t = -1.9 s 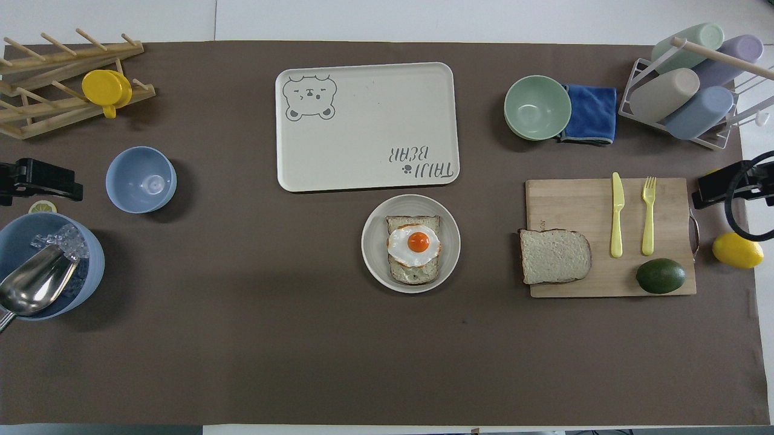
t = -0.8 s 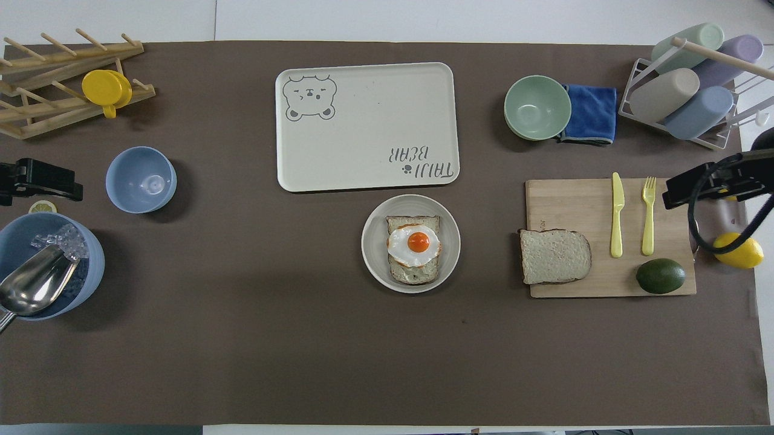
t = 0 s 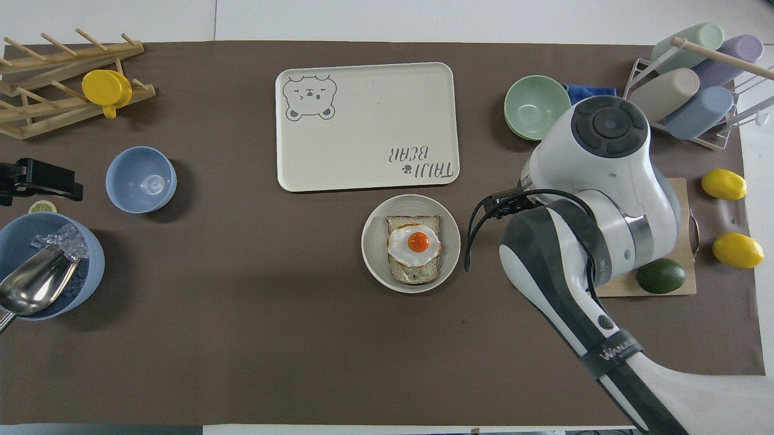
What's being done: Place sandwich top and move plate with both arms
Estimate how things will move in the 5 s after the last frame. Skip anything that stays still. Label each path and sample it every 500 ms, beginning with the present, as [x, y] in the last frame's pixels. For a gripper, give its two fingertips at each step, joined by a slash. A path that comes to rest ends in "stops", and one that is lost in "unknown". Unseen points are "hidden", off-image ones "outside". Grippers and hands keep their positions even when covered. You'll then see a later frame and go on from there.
plain bread slice: hidden hidden [555, 256] [555, 256] [557, 256] [559, 256] [560, 254] [512, 229] [436, 246] [423, 246] [421, 246]
robot's right gripper: [546, 203]/[498, 213] [544, 245]/[499, 255] [536, 251]/[493, 262] [545, 247]/[503, 258] [552, 250]/[513, 259] [546, 252]/[524, 258] [540, 252]/[532, 254] [518, 222]/[513, 224] [428, 243]/[424, 245] [416, 238]/[412, 240] [407, 246]/[403, 247]

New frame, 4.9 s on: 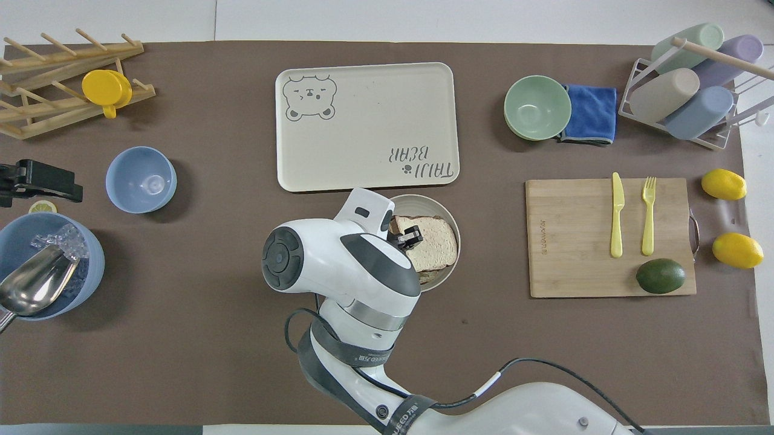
robot's left gripper: [74, 193]/[7, 199] [74, 193]/[7, 199] [78, 196]/[12, 201] [110, 202]/[51, 208] [234, 207]/[187, 216] [337, 212]/[295, 218] [359, 223]/[319, 233] [374, 241]/[336, 250] [376, 248]/[351, 255] [368, 251]/[361, 254] [368, 254]/[367, 255]
robot's right gripper: [408, 243]/[405, 244] [401, 247]/[386, 252] [390, 247]/[371, 251] [484, 195]/[438, 196] [589, 223]/[525, 227] [665, 223]/[601, 230] [722, 222]/[657, 221] [745, 215]/[679, 211] stops

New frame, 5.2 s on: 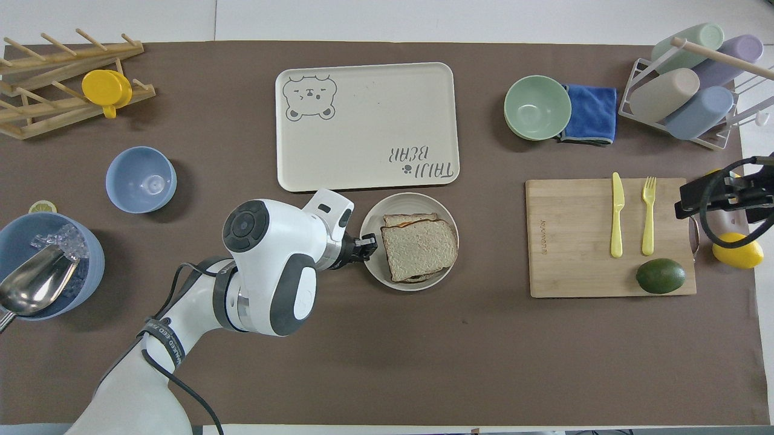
plain bread slice: [418, 248] [399, 207] [364, 149] [369, 131] [385, 138] stops
round white plate: [409, 242] [393, 202] [358, 145] [362, 126] [376, 132] stops
bread slice with fried egg: [412, 247] [395, 208] [359, 152] [364, 132] [379, 138] stops
robot's left gripper: [367, 253]/[366, 254] [344, 216]/[342, 217] [305, 162]/[304, 163] [316, 140]/[314, 140] [332, 144]/[331, 144] [333, 140]/[320, 145] [309, 112]/[271, 130] [214, 104]/[168, 124] [128, 126]/[70, 148] [89, 177]/[19, 194] [89, 217]/[23, 223]
robot's right gripper: [747, 215]/[680, 211] [747, 215]/[680, 211] [747, 211]/[680, 207] [749, 186]/[682, 182] stops

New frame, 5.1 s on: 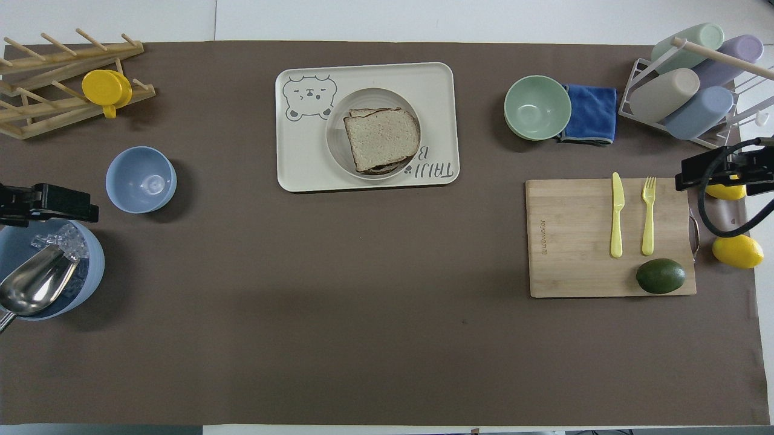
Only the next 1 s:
robot's left gripper: [91, 213]/[24, 219] [85, 199]/[17, 203] [84, 206]/[17, 209]

